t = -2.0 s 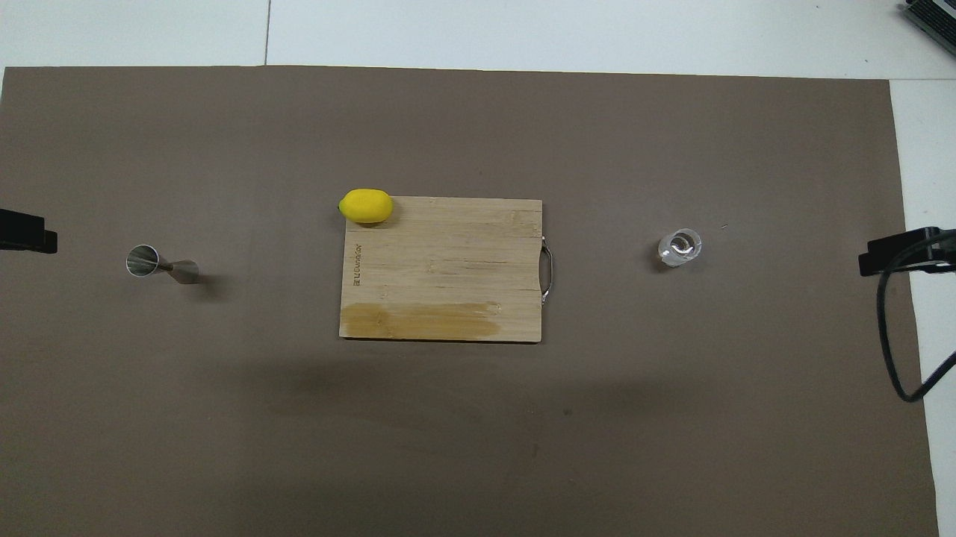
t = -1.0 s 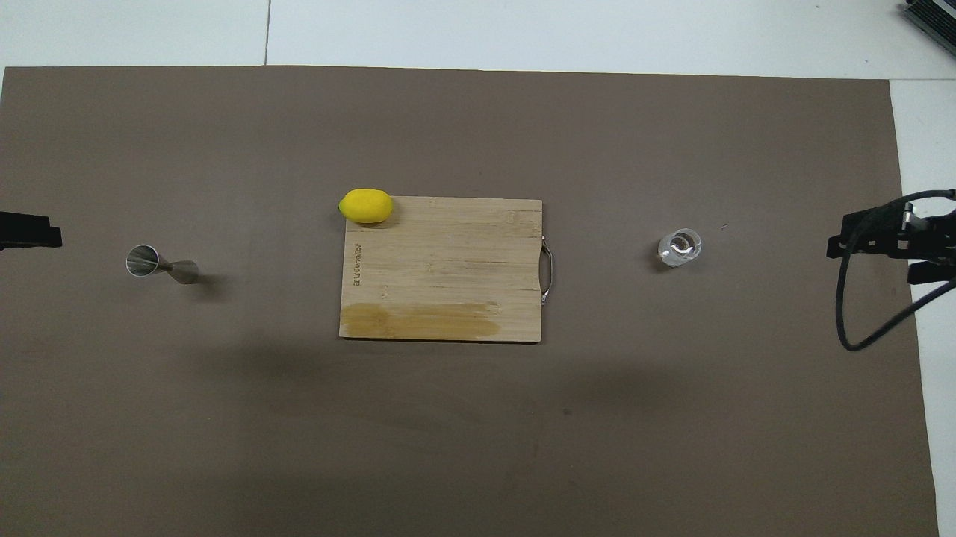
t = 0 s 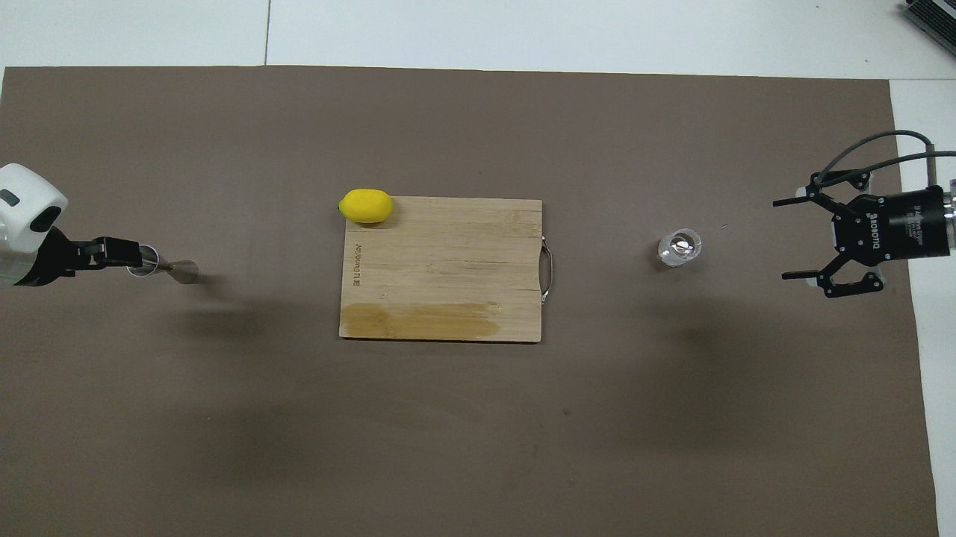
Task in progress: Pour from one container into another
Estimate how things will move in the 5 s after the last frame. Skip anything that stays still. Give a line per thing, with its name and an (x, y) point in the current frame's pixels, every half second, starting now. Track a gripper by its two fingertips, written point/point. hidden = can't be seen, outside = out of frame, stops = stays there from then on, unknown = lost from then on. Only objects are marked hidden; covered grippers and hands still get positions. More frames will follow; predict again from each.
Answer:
robot's left gripper: (138, 257)/(75, 266) (147, 255)/(84, 263) (138, 256)/(75, 251) (111, 256)/(62, 233) (113, 249)/(79, 217) (111, 269)/(95, 218) (108, 284)/(98, 228) (117, 294)/(110, 238) (129, 298)/(120, 243) (136, 297)/(124, 241) (146, 297)/(133, 242)
robot's right gripper: (779, 273)/(771, 207) (740, 276)/(737, 219) (716, 280)/(713, 230) (698, 274)/(698, 226) (690, 273)/(691, 225) (681, 273)/(681, 225) (678, 273)/(678, 225) (673, 267)/(674, 231) (670, 262)/(671, 236) (665, 256)/(664, 228) (656, 254)/(653, 223)

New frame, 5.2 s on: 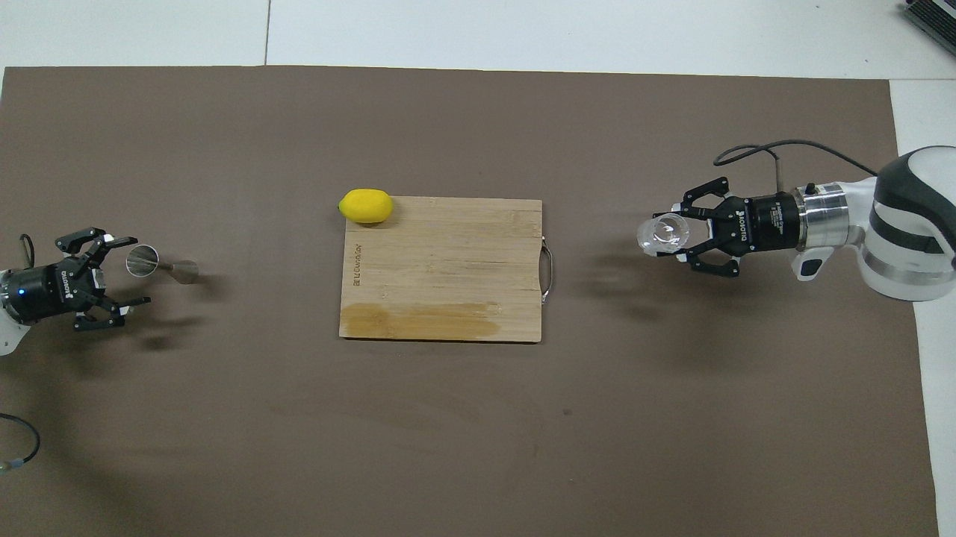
steel jigger: (160, 265) (160, 265) (160, 265) (160, 265) (160, 267) (160, 269) (168, 264) (183, 260) (200, 261) (271, 261) (361, 256)
small clear glass: (663, 234) (642, 236) (635, 236) (631, 235) (627, 235) stops
robot's left gripper: (147, 295)/(135, 240) (145, 298)/(138, 242) (146, 300)/(140, 243) (152, 299)/(147, 242) (153, 290)/(148, 244) (154, 280)/(150, 250) (153, 275)/(150, 246) (181, 265)/(180, 235) (189, 269)/(189, 238) (261, 271)/(261, 238) (369, 264)/(365, 232)
robot's right gripper: (655, 251)/(652, 219) (635, 253)/(630, 221) (628, 253)/(623, 221) (623, 253)/(618, 222) (621, 253)/(616, 221) (616, 254)/(611, 223) (616, 253)/(612, 222) (611, 254)/(607, 223) (614, 252)/(609, 221) (619, 251)/(614, 218) (616, 258)/(611, 226)

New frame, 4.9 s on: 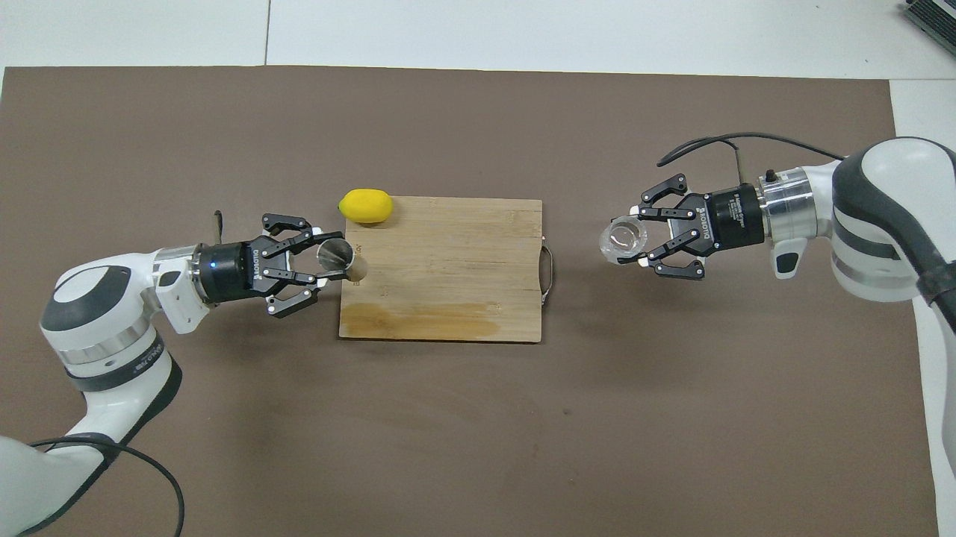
steel jigger: (342, 260) (422, 245) (465, 248) stops
small clear glass: (624, 240) (618, 234) (602, 234) (579, 236) (558, 238) (539, 232) (520, 224) (503, 227) (501, 234) (499, 240) (499, 242)
robot's left gripper: (345, 268)/(343, 235) (433, 251)/(424, 220) (481, 254)/(467, 225) (487, 259)/(473, 231) (486, 262)/(468, 227) (482, 272)/(455, 221) (441, 282)/(416, 232) (362, 295)/(341, 241) (257, 331)/(244, 273) (162, 350)/(159, 285) (55, 371)/(62, 296)
robot's right gripper: (618, 258)/(612, 225) (611, 254)/(606, 221) (596, 253)/(592, 221) (575, 255)/(571, 223) (556, 258)/(552, 226) (534, 252)/(531, 220) (517, 244)/(515, 211) (499, 245)/(497, 212) (503, 250)/(499, 217) (500, 258)/(495, 226) (502, 259)/(496, 227)

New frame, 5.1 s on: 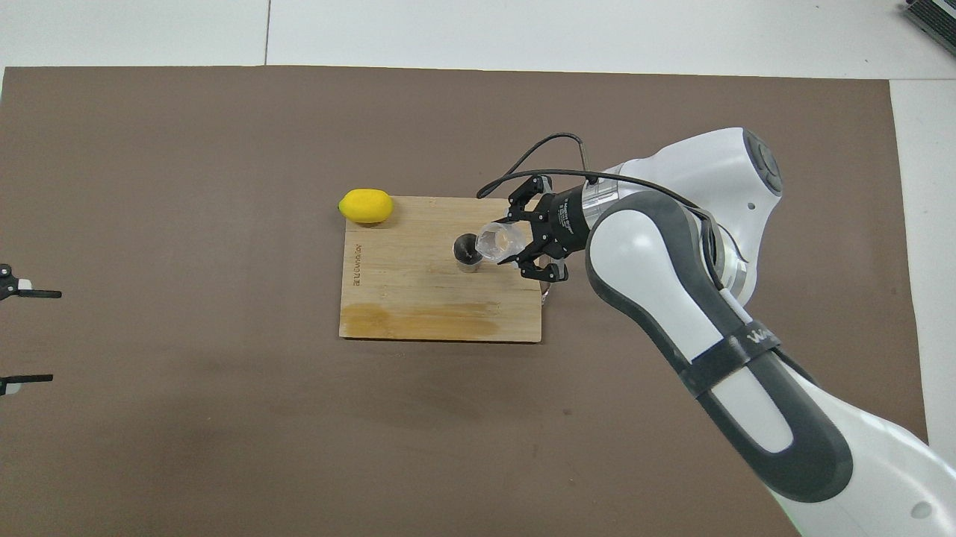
robot's left gripper: (41, 372)/(49, 295) (51, 358)/(56, 279) (123, 345)/(107, 272) (144, 328)/(98, 274) (117, 311)/(44, 295) (103, 307)/(27, 303) (90, 288)/(9, 289) (74, 249)/outside (100, 217)/(24, 217) (98, 226)/(20, 228) (88, 228)/(9, 231)

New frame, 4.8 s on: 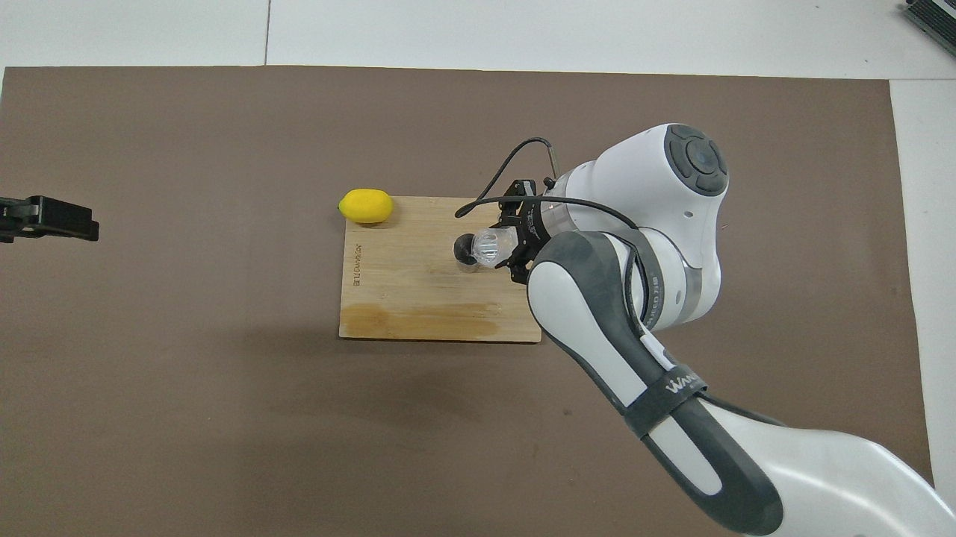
small clear glass: (493, 246) (494, 246) (490, 246) (489, 245) (490, 243) (491, 241) (494, 238) (506, 220) (552, 191) (609, 180) (642, 207)
robot's right gripper: (501, 262)/(496, 231) (502, 261)/(497, 230) (500, 261)/(495, 229) (497, 259)/(492, 227) (500, 258)/(494, 227) (500, 255)/(495, 224) (501, 255)/(496, 223) (504, 243)/(502, 211) (542, 210)/(543, 177) (616, 196)/(620, 163) (637, 223)/(637, 191)

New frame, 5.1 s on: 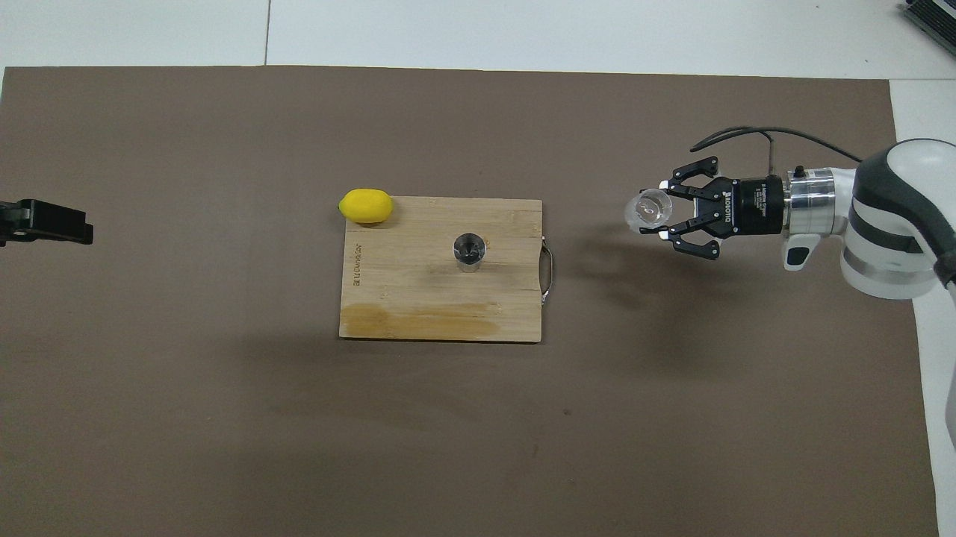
small clear glass: (648, 212) (671, 229) (684, 244) (686, 252) (685, 256) (677, 258) stops
robot's right gripper: (639, 228)/(639, 197) (663, 243)/(663, 214) (675, 256)/(676, 228) (680, 264)/(681, 236) (677, 268)/(679, 240) (669, 271)/(670, 243) (666, 272)/(666, 245) (677, 281)/(676, 229) (715, 273)/(709, 216) (750, 268)/(727, 214) (757, 249)/(710, 208)

